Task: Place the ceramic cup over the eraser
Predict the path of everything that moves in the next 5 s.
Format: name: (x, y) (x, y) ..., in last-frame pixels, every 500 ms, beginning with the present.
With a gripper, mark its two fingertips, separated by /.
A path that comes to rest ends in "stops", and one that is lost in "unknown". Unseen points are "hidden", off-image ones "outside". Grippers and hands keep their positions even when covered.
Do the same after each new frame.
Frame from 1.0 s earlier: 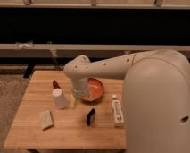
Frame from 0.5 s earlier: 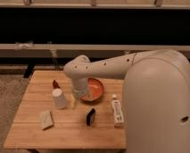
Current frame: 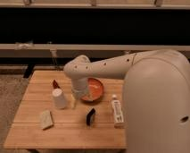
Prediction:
robot's right gripper: (73, 109)/(90, 100) (73, 109)/(90, 100) (73, 109)/(90, 100) (73, 109)/(90, 100) (69, 104)/(86, 94) (60, 102)/(75, 91) (53, 102)/(67, 90) (49, 102)/(62, 89) (50, 103)/(62, 89) (54, 101)/(61, 93) (59, 95)/(60, 94)

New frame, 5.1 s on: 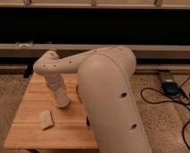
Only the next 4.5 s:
white ceramic cup: (61, 98) (67, 96) (75, 97) (81, 99) (85, 103) (88, 107) (90, 111) (91, 114) (91, 117) (91, 118)
robot's right gripper: (59, 94)/(60, 93) (65, 92)/(66, 91) (72, 94)/(73, 93) (78, 95)/(79, 94) (85, 99)/(86, 98) (88, 102)/(89, 101) (86, 108)/(91, 105) (81, 114)/(96, 103) stops

